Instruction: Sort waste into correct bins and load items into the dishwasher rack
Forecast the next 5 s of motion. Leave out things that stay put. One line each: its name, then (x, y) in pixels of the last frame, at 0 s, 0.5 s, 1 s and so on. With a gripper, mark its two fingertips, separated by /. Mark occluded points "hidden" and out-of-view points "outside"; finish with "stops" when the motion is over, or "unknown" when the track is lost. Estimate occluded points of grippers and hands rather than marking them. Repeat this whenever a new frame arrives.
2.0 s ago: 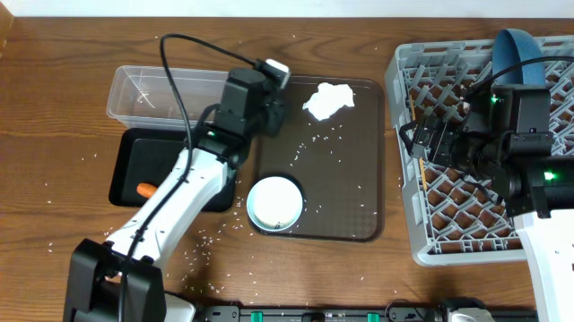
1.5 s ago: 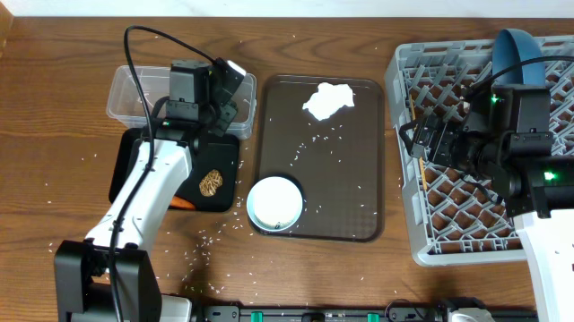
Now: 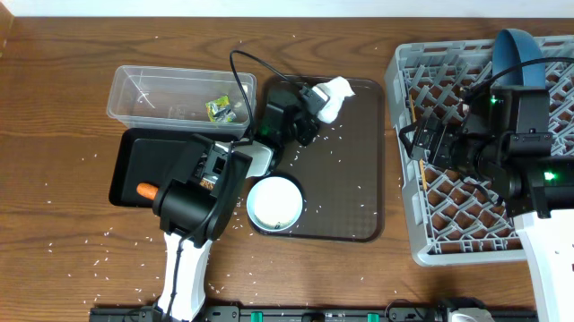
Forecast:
crumpled white napkin: (331, 98) (290, 102) (250, 104) (219, 103) (197, 107) stops
small light blue bowl: (274, 203) (274, 203) (274, 203) (274, 203) (274, 203) (274, 203) (274, 203) (270, 197) (254, 181) (222, 173) (180, 170)
white rice: (275, 202) (275, 202) (275, 202) (275, 202) (275, 202) (275, 202) (275, 202) (271, 198) hidden hidden (174, 179)
robot's left gripper: (316, 107)/(317, 108) (312, 108)/(312, 109) (221, 89)/(222, 89) (199, 104)/(213, 107) (207, 158)/(233, 165) (284, 197)/(303, 208) (300, 208)/(309, 211) (296, 206)/(297, 206) (278, 178)/(279, 179) (241, 169)/(242, 169) (181, 157)/(181, 157)
robot's right gripper: (403, 133)/(446, 147) (403, 134)/(446, 148) (403, 132)/(446, 145) (403, 136)/(446, 150) (402, 136)/(446, 149) (406, 134)/(451, 147) (415, 134)/(460, 149) (427, 129)/(472, 146) (434, 128)/(479, 147) stops

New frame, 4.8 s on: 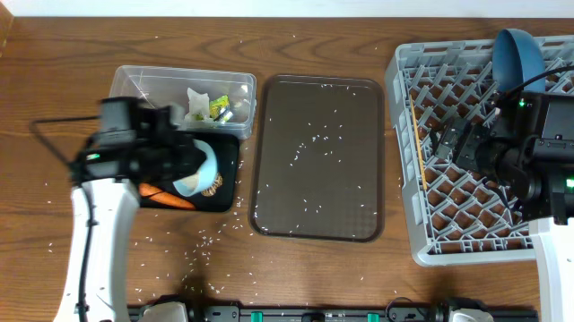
small light blue bowl: (191, 168) (161, 174) (156, 176) (184, 180) (194, 171) (203, 163) (197, 165) (197, 165) (191, 165) (184, 164) (181, 158)
white rice: (186, 174) (154, 187) (150, 188) (167, 190) (157, 189) (148, 188) (143, 193) (144, 193) (151, 192) (156, 192) (161, 192)
robot's left gripper: (199, 158)/(200, 157) (156, 171)/(157, 170) (148, 171)/(148, 171) (176, 169)/(176, 169) (208, 177)/(211, 177) (202, 177)/(223, 181) (208, 186)/(219, 189) (212, 181)/(218, 184) (211, 183)/(212, 183) (207, 159)/(208, 158) (192, 153)/(193, 152)

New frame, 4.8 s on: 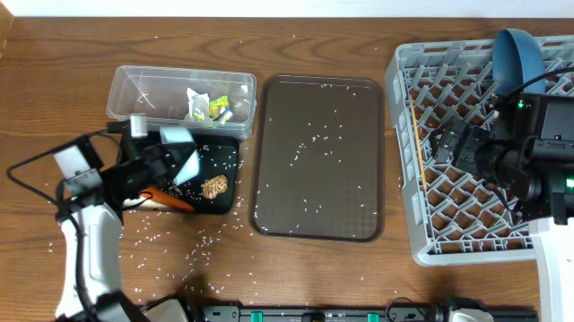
small light blue bowl: (179, 156) (183, 161) (184, 164) (180, 162) (176, 160) (174, 157) (179, 148) (193, 131) (214, 115) (322, 104) (409, 102)
white rice: (158, 193) (167, 190) (171, 189) stops
robot's left gripper: (193, 145)/(194, 145) (198, 160)/(198, 160) (198, 161)/(198, 161) (192, 158)/(192, 158) (187, 153)/(187, 153) (183, 147)/(184, 147) (183, 140)/(183, 140) (188, 135)/(188, 135) (233, 105)/(234, 105) (354, 96)/(354, 96) (438, 91)/(438, 91)
robot's right gripper: (433, 136)/(478, 154) (433, 137)/(478, 155) (433, 137)/(478, 155) (433, 137)/(478, 156) (433, 136)/(478, 154) (433, 136)/(478, 154) (433, 136)/(478, 155) (433, 136)/(478, 154) (441, 130)/(487, 148) (498, 140)/(537, 177) (497, 146)/(535, 183)

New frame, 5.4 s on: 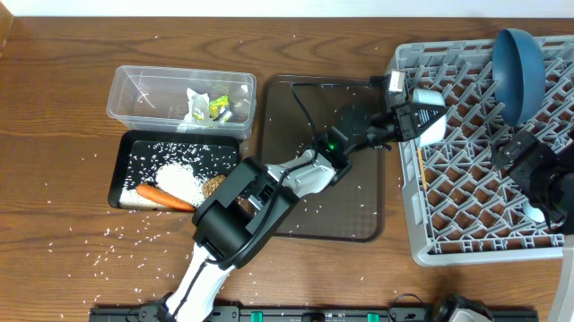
small light blue bowl: (430, 117) (419, 125) stops
robot's left gripper: (444, 104)/(446, 104) (423, 112)/(437, 108) (378, 105)/(398, 99) (276, 113)/(313, 111) (146, 162)/(204, 163) (130, 168)/(191, 168) (129, 168)/(190, 168) (129, 168)/(190, 168) (129, 168)/(190, 168) (129, 168)/(190, 168) (106, 183)/(168, 174)
robot's right gripper: (496, 147)/(534, 184) (496, 146)/(535, 183) (478, 138)/(519, 163) (460, 143)/(505, 151) (440, 184)/(491, 177) (442, 186)/(483, 196) (409, 181)/(460, 150) (388, 213)/(432, 186) (387, 203)/(431, 178) stops

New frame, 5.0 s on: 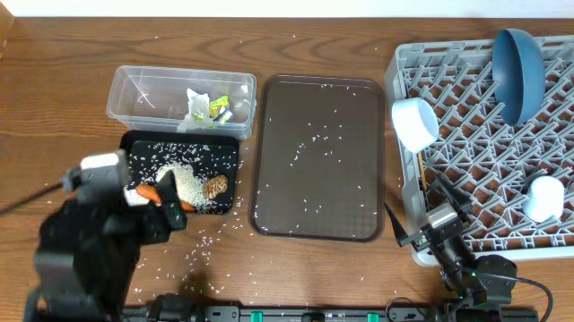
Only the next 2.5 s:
robot's left gripper: (106, 183)/(168, 174) (134, 191)/(188, 187) (161, 192)/(208, 191) stops

